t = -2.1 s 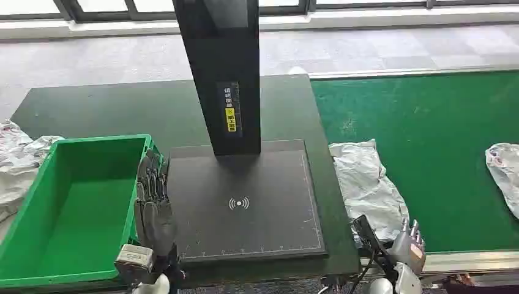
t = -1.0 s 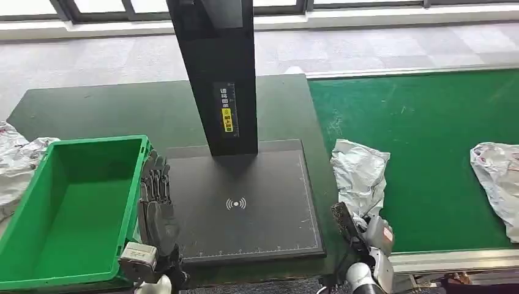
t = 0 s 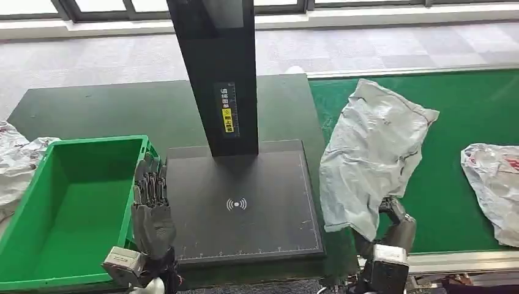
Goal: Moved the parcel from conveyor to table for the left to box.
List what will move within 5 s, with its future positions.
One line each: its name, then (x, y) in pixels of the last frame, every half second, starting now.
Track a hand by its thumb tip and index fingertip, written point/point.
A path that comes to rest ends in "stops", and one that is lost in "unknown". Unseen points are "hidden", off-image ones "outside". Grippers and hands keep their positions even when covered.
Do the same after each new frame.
plain grey mailer bag: (375, 156) (323, 175) (271, 194) (231, 209) (239, 209) (247, 209) (255, 210) (258, 214) (261, 218) (262, 218) (266, 222)
grey mailer bag with red print: (497, 192) (495, 193) (492, 194) (490, 195) (487, 196) (484, 197) (481, 198) (478, 198) (474, 199) (470, 200) (465, 202)
left robot hand: (134, 205)/(139, 162) (135, 204)/(139, 161) (137, 203)/(139, 161) (138, 201)/(139, 160) (141, 198)/(142, 158) (143, 195)/(144, 156) (148, 193)/(150, 154) (160, 195)/(168, 154) (172, 197)/(187, 153) (271, 229)/(269, 186) (283, 252)/(287, 216)
right robot hand: (361, 227)/(384, 202) (324, 231)/(338, 210) (287, 234)/(293, 218) (261, 236)/(261, 223) (274, 233)/(283, 211) (288, 230)/(306, 199) (302, 227)/(329, 189) (322, 223)/(359, 187) (341, 219)/(388, 185) (346, 217)/(400, 182) (352, 216)/(405, 184)

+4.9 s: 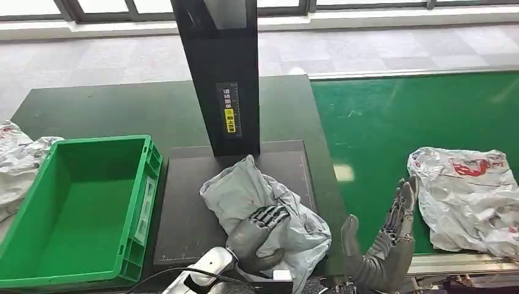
plain grey mailer bag: (266, 221) (266, 224) (242, 224) (193, 203) (114, 194) (46, 172) (50, 166) (92, 180) (106, 188) (111, 193) (110, 196)
grey mailer bag with red print: (466, 201) (462, 205) (458, 205) (453, 205) (448, 206) (443, 206) (438, 206) (433, 206) (427, 207) (421, 207) (415, 207)
left robot hand: (282, 252)/(288, 214) (284, 252)/(282, 225) (258, 231)/(235, 188) (176, 205)/(135, 166) (91, 196)/(49, 165) (9, 161)/(0, 163) (20, 133)/(5, 149) (70, 147)/(24, 143) (71, 148)/(30, 148) (59, 157)/(20, 153) (38, 172)/(0, 158)
right robot hand: (352, 215)/(405, 184) (353, 217)/(405, 184) (355, 224)/(408, 193) (357, 222)/(410, 192) (361, 220)/(414, 190) (365, 212)/(421, 185) (359, 212)/(411, 183) (354, 216)/(404, 187) (341, 218)/(385, 185) (337, 217)/(379, 182) (339, 212)/(382, 179)

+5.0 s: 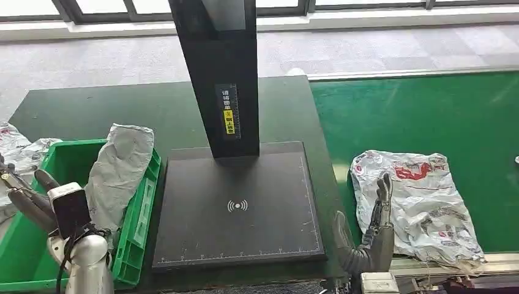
grey mailer bag with red print: (415, 207) (408, 207) (400, 207) (393, 206) (390, 199) (398, 186) (383, 160) (271, 184) (242, 201) (240, 214) (261, 211)
red-printed mailer bag with white flap: (517, 160) (516, 165) (514, 168) (511, 172) (508, 176) (508, 178) (506, 181) (503, 185) (502, 187) (500, 189) (498, 191)
left robot hand: (38, 172)/(0, 158) (48, 193)/(38, 153) (88, 198)/(99, 146) (96, 199)/(107, 147) (99, 200)/(109, 150) (101, 204)/(109, 156) (99, 205)/(108, 157) (122, 196)/(114, 151) (130, 191)/(117, 149) (132, 189)/(118, 147) (118, 190)/(112, 149)
right robot hand: (339, 212)/(382, 179) (380, 225)/(418, 197) (431, 252)/(463, 229) (422, 253)/(448, 241) (400, 237)/(421, 232) (394, 229)/(415, 219) (415, 224)/(443, 209) (356, 230)/(368, 197) (327, 231)/(336, 200) (310, 231)/(323, 206) (318, 228)/(332, 207)

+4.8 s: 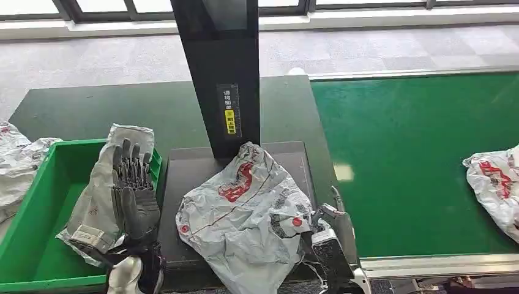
grey mailer bag with red print: (245, 218) (285, 201) (276, 214) (264, 222) (251, 230) (259, 229) (261, 228) (261, 227) (252, 222) (243, 224) (240, 227)
red-printed mailer bag with white flap: (499, 190) (497, 192) (494, 193) (492, 194) (489, 195) (487, 195) (484, 196) (481, 198) (477, 198) (473, 199) (468, 199)
left robot hand: (127, 188)/(117, 148) (104, 194)/(105, 150) (99, 195)/(100, 152) (101, 193)/(99, 153) (103, 191)/(97, 153) (188, 212)/(181, 166) (253, 240)/(254, 193) (259, 248)/(261, 219) (244, 239)/(242, 216) (209, 215)/(195, 206) (168, 197)/(147, 205)
right robot hand: (305, 230)/(319, 208) (338, 226)/(351, 207) (335, 220)/(342, 200) (326, 223)/(331, 202) (317, 227)/(320, 204) (321, 220)/(334, 193) (323, 214)/(335, 181) (323, 211)/(336, 180) (327, 210)/(341, 181) (332, 211)/(345, 181) (335, 210)/(345, 179)

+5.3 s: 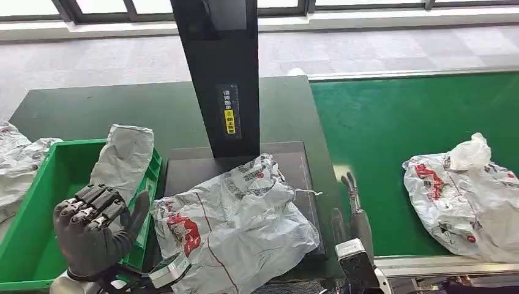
grey mailer bag with red print: (238, 227) (238, 227) (238, 227) (238, 227) (238, 226) (226, 225) (216, 218) (203, 205) (145, 194) (88, 183) (81, 179)
red-printed mailer bag with white flap: (465, 200) (461, 200) (456, 201) (451, 201) (447, 202) (441, 202) (436, 202) (431, 203) (425, 204) (418, 204) (412, 205)
left robot hand: (145, 192)/(122, 205) (194, 211)/(180, 195) (242, 230)/(238, 185) (246, 238)/(242, 201) (249, 245)/(246, 218) (233, 230)/(225, 211) (220, 219)/(207, 203) (186, 217)/(167, 205) (113, 202)/(97, 194) (40, 188)/(28, 183) (46, 174)/(12, 175)
right robot hand: (336, 209)/(344, 177) (333, 213)/(351, 179) (330, 217)/(358, 180) (331, 216)/(359, 179) (332, 214)/(361, 179) (334, 220)/(362, 184) (334, 220)/(362, 184) (337, 216)/(365, 182) (338, 214)/(367, 181) (339, 212)/(370, 179) (338, 209)/(371, 176)

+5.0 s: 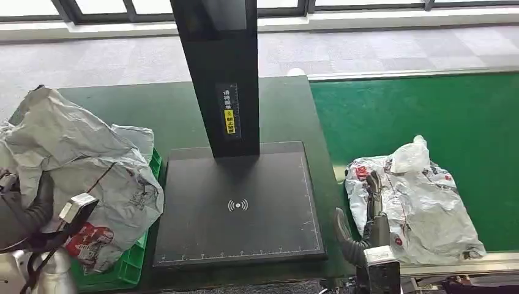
grey mailer bag with red print: (81, 179) (86, 179) (86, 182) (60, 181) (88, 185) stops
red-printed mailer bag with white flap: (412, 205) (406, 205) (402, 205) (400, 204) (399, 203) (399, 203) (399, 203) (399, 203) (391, 201) (385, 205) (383, 201)
left robot hand: (46, 174)/(12, 175) (59, 168)/(27, 167) (55, 168)/(31, 166) (7, 177)/(0, 175) (16, 170)/(0, 181) (13, 183)/(11, 184) (80, 215)/(69, 148) (118, 213)/(114, 152) (130, 203)/(139, 151) (148, 203)/(159, 154) (148, 210)/(158, 158)
right robot hand: (338, 209)/(371, 176) (337, 209)/(369, 176) (337, 208)/(369, 176) (337, 207)/(369, 175) (337, 212)/(369, 180) (352, 218)/(385, 187) (414, 227)/(446, 197) (415, 223)/(447, 196) (388, 223)/(407, 211) (388, 226)/(402, 214) (384, 223)/(397, 213)

